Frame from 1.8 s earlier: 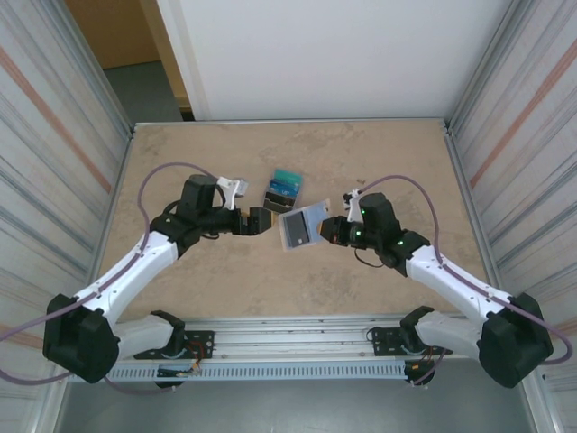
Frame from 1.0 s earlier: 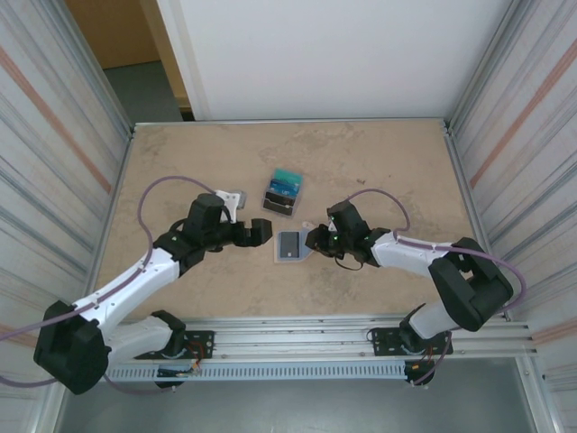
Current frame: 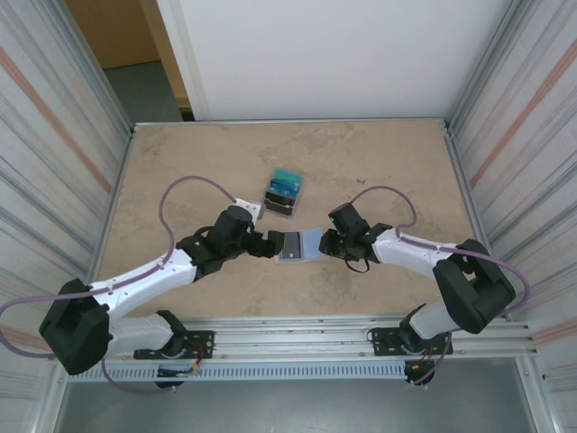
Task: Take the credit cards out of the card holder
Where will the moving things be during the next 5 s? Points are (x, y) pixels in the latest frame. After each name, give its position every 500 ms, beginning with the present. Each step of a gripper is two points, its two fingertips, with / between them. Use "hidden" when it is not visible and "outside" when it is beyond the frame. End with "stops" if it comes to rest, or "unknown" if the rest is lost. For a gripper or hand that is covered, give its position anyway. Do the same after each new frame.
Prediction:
robot's left gripper: (252, 227)/(280, 234) (245, 225)/(275, 230) (245, 227)/(275, 231) (247, 229)/(278, 233) (245, 232)/(275, 236) (245, 238)/(275, 242) (252, 237)/(281, 241) stops
robot's right gripper: (324, 246)/(334, 249) (334, 232)/(348, 235) (320, 216)/(351, 219) (302, 212)/(332, 213) (289, 216)/(319, 217) (293, 223)/(308, 226) (296, 235)/(306, 237) (296, 240)/(304, 242) stops

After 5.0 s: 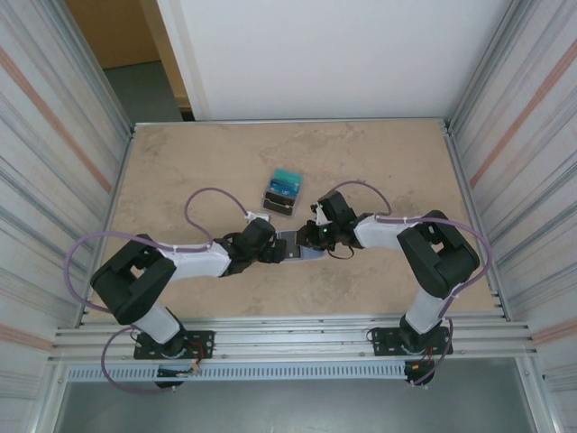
robot's left gripper: (251, 240)/(280, 244) (251, 239)/(281, 243) (251, 240)/(280, 244) (251, 240)/(281, 243) (251, 239)/(281, 243) (251, 240)/(280, 244) (251, 239)/(281, 244) (251, 239)/(281, 243) (251, 239)/(281, 244) (257, 234)/(286, 240) (263, 234)/(291, 241)

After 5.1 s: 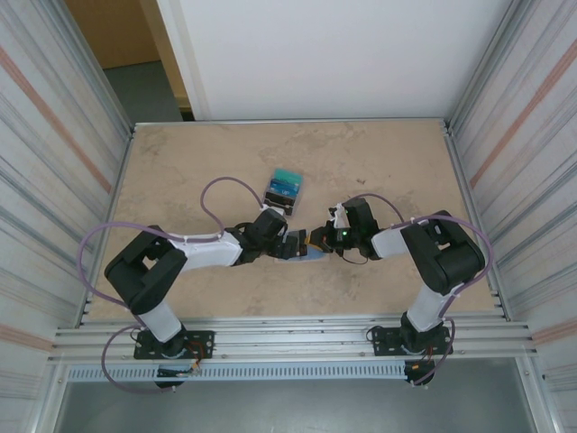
black credit card: (298, 244) (299, 243) (299, 243) (305, 240) (316, 232) (315, 203) (299, 196) (294, 194) (285, 193) (267, 187) (262, 180)
robot's left gripper: (262, 234)/(291, 241) (261, 234)/(290, 242) (262, 235)/(291, 242) (262, 235)/(290, 242) (259, 229)/(288, 237) (266, 199)/(286, 200) (285, 195)/(295, 197) (293, 195)/(293, 195) (282, 194)/(282, 195) (263, 184)/(263, 184) (259, 180)/(259, 180)
robot's right gripper: (307, 241)/(307, 241) (308, 240)/(308, 241) (303, 240)/(305, 242) (308, 239)/(309, 239) (322, 231)/(322, 231) (321, 202)/(321, 202) (303, 193)/(303, 193) (301, 193)/(301, 193) (304, 197)/(313, 199) (304, 211)/(324, 213) (289, 215)/(309, 215)

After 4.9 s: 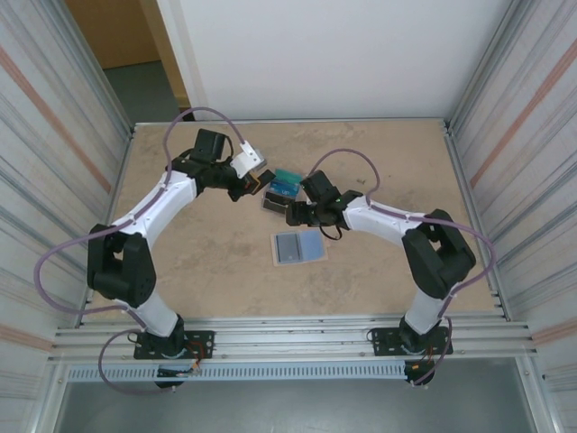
black credit card: (261, 181) (265, 176) (268, 178) (270, 178) (270, 177) (270, 177) (270, 178) (270, 186) (266, 192) (265, 195) (270, 196)
clear tray with teal, blue and black cards: (282, 192) (282, 192) (282, 192) (282, 192) (282, 192) (282, 192) (280, 193) (276, 198) (273, 202) stops
robot's left gripper: (259, 182)/(259, 182) (261, 176)/(261, 176) (265, 177)/(265, 177) (266, 175)/(266, 176) (266, 175)/(266, 176) (266, 175)/(266, 176) (266, 175)/(266, 176) (265, 185)/(265, 185) (263, 192)/(263, 192) (262, 194)/(262, 195) (268, 197)/(268, 197)
robot's right gripper: (292, 216)/(311, 216) (289, 217)/(306, 216) (297, 213)/(311, 213) (299, 211)/(310, 213) (290, 197)/(301, 199) (293, 199)/(297, 200) (295, 200)/(298, 201) (292, 205)/(296, 204) (289, 204)/(292, 204) (290, 200)/(299, 198) (316, 203)/(337, 201)

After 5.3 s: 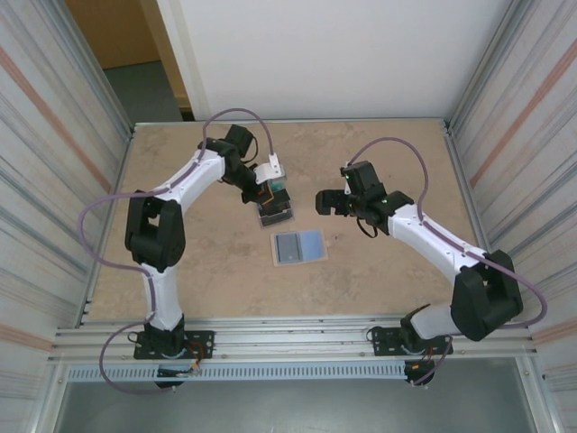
card holder with clear blue sleeves: (299, 247) (299, 247) (299, 247) (299, 247) (299, 247) (299, 247) (299, 247) (299, 247) (299, 247) (299, 247) (298, 261)
black credit card: (288, 248) (288, 248) (288, 248) (288, 248) (288, 248) (288, 248) (288, 248) (288, 248) hidden hidden (286, 262)
robot's left gripper: (272, 197)/(272, 197) (273, 201)/(273, 201) (271, 206)/(271, 206) (276, 200)/(277, 208) (259, 195)/(267, 211) (218, 206)/(248, 218) (191, 219)/(223, 218) stops
robot's right gripper: (322, 201)/(353, 200) (331, 200)/(363, 201) (331, 201)/(364, 202) (332, 202)/(366, 203) (328, 210)/(361, 210) (306, 235)/(331, 230) (289, 242)/(309, 236) (282, 249)/(297, 243) (279, 256)/(297, 249) (280, 257)/(293, 252) (279, 269)/(290, 264)

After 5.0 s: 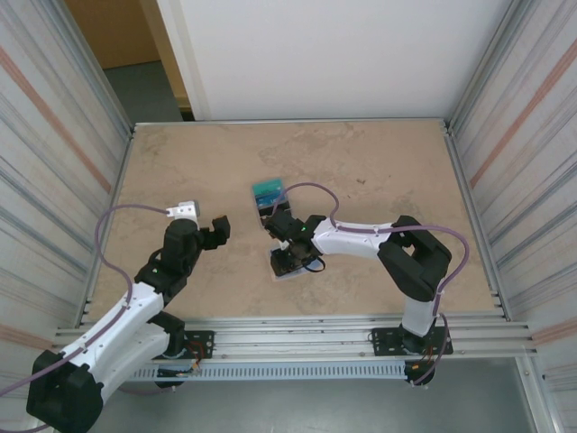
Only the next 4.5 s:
robot's left gripper: (189, 221)/(220, 216) (189, 222)/(220, 217) (189, 220)/(220, 215) (188, 218)/(220, 213) (190, 218)/(222, 213) (213, 226)/(245, 227) (238, 243)/(269, 246) (242, 249)/(272, 251) stops
robot's right gripper: (279, 269)/(290, 264) (284, 266)/(292, 263) (290, 262)/(295, 260) (297, 255)/(304, 252) (309, 247)/(317, 244) (318, 242)/(327, 240) (310, 237)/(317, 236) (299, 249)/(303, 249) (293, 250)/(299, 250) (295, 253)/(301, 254)

